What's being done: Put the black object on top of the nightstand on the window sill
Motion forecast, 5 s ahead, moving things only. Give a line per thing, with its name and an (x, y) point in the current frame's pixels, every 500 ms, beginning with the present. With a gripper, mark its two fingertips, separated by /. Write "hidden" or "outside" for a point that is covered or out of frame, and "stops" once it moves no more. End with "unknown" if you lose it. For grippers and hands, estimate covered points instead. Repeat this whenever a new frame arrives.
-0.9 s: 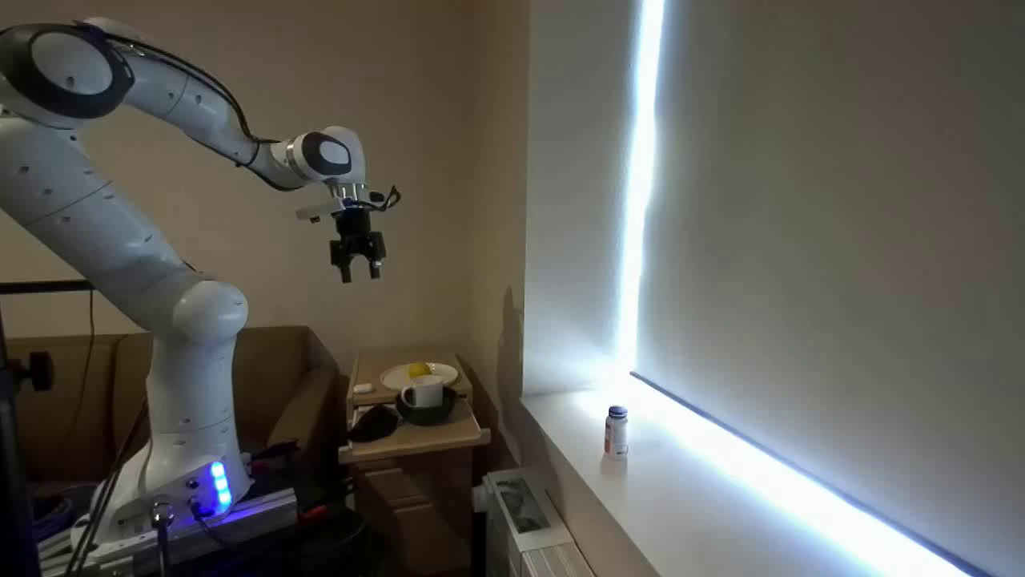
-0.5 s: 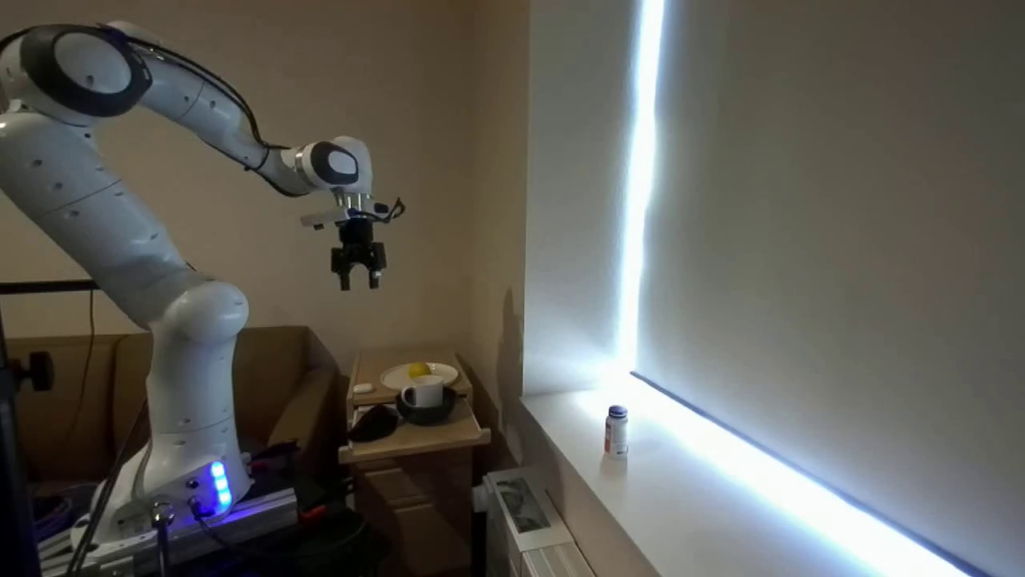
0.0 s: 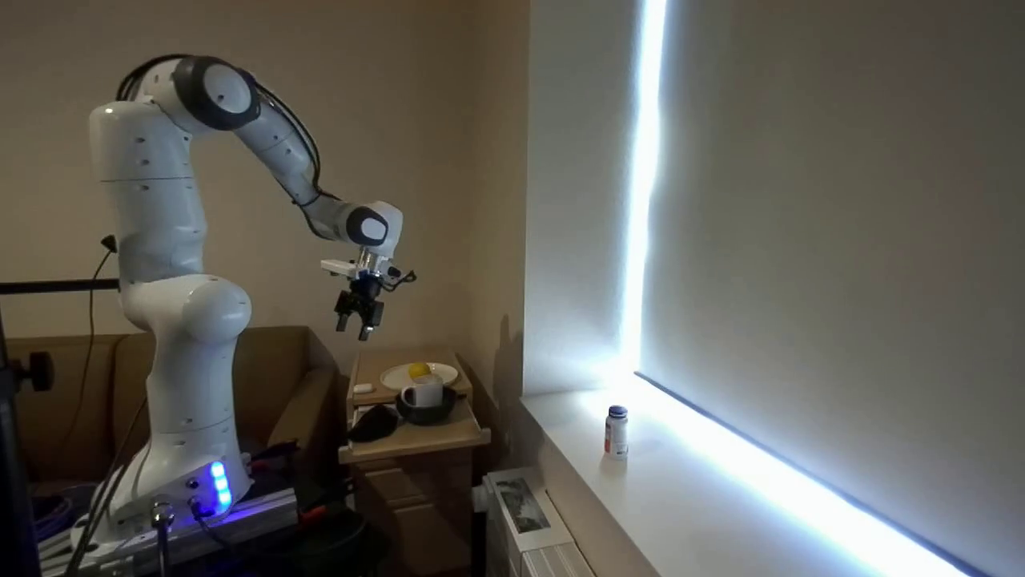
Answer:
black cloth item: (375, 423) (375, 423) (375, 423) (375, 423) (375, 423) (375, 423) (375, 423) (369, 423) (357, 412) (371, 402) (404, 396)
gripper: (363, 340)/(342, 332) (363, 346)/(345, 337) (356, 364)/(344, 353) (352, 392)/(346, 386) (355, 395)/(349, 390) (372, 418)/(367, 414) (374, 425)/(371, 420) (368, 425)/(367, 424) (358, 414)/(356, 413) (344, 398)/(343, 396) (356, 395)/(356, 393)

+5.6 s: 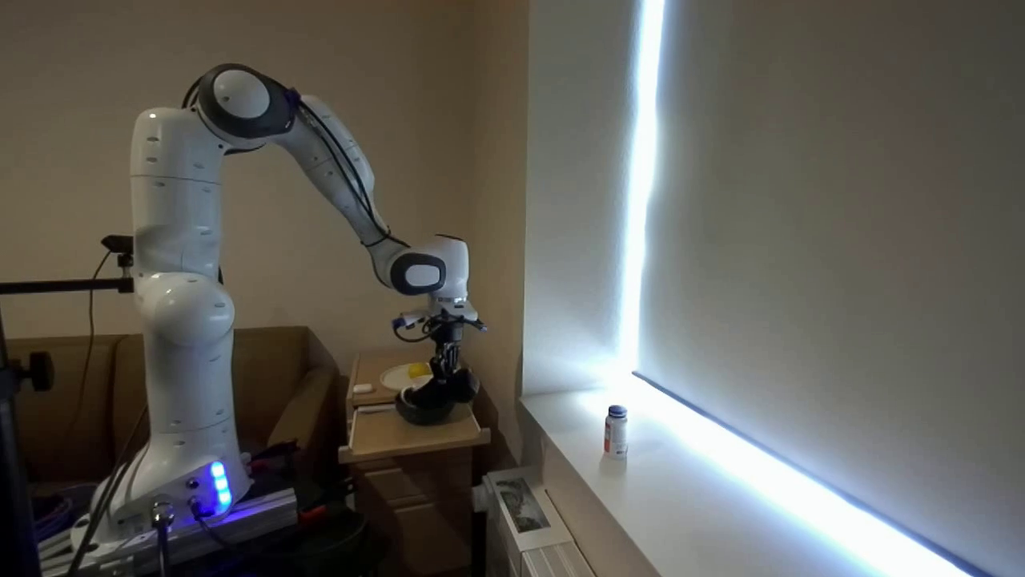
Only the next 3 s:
black cloth item: (444, 389) (471, 389) (516, 380) (536, 380) (549, 387) (559, 397) (569, 408)
gripper: (445, 392)/(447, 390) (472, 392)/(475, 390) (515, 383)/(518, 381) (529, 385)/(532, 383) (563, 394)/(567, 392) (560, 404)/(564, 403) (560, 411)/(581, 406)

